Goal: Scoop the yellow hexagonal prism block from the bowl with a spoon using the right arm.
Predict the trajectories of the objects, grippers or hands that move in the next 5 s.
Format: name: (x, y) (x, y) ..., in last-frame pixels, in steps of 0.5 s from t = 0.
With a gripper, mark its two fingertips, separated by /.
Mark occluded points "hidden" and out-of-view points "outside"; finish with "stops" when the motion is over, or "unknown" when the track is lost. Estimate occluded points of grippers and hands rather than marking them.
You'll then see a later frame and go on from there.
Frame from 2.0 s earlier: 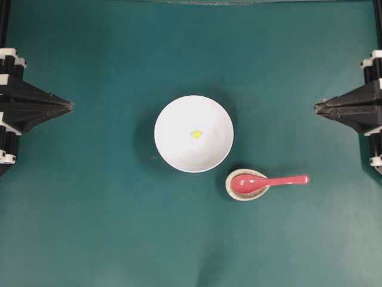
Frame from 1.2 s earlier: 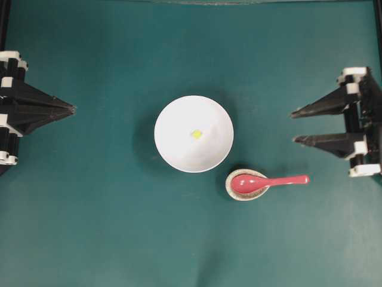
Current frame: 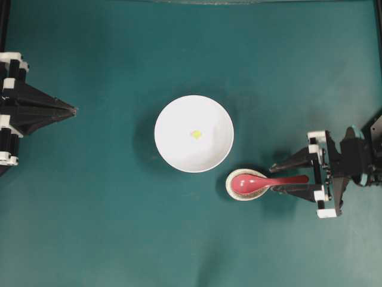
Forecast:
red spoon: (267, 182) (267, 182) (267, 182) (266, 186) (263, 183) (245, 157) (228, 132) (224, 126) (222, 128) (213, 130) (199, 129)
yellow hexagonal block: (196, 135) (196, 135) (196, 135) (196, 135) (196, 135) (196, 135) (196, 135) (196, 135) (196, 135) (189, 136) (177, 140)
robot's right gripper: (278, 195)/(275, 162) (279, 197)/(277, 165) (279, 194)/(277, 168) (278, 193)/(276, 173) (280, 195)/(277, 174) (262, 166)/(262, 145) (240, 136)/(244, 118) (237, 125)/(243, 107) (233, 135)/(239, 117) (222, 138)/(228, 120) (203, 133)/(209, 115)

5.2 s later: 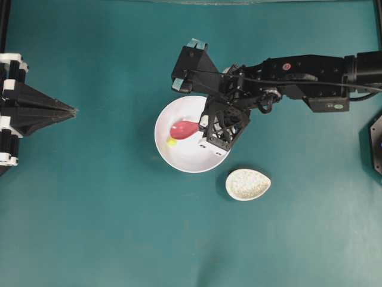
red spoon: (193, 127) (188, 123) (205, 125) (215, 135) (202, 134) (192, 129) (186, 124) (184, 118) (188, 98) (198, 70) (205, 68)
yellow hexagonal block: (172, 142) (194, 139) (194, 140) (193, 139) (182, 132) (169, 126) (163, 124) (161, 119) (165, 99) (173, 70) (183, 69)
robot's right gripper: (199, 132)/(205, 114) (191, 126)/(198, 108) (223, 130)/(232, 112) (226, 143)/(235, 126) (211, 145)/(220, 128) (193, 134)/(202, 116) (189, 131)/(198, 112) (189, 125)/(197, 106) (186, 109)/(194, 89) (213, 83)/(218, 59) (224, 82)/(229, 57)

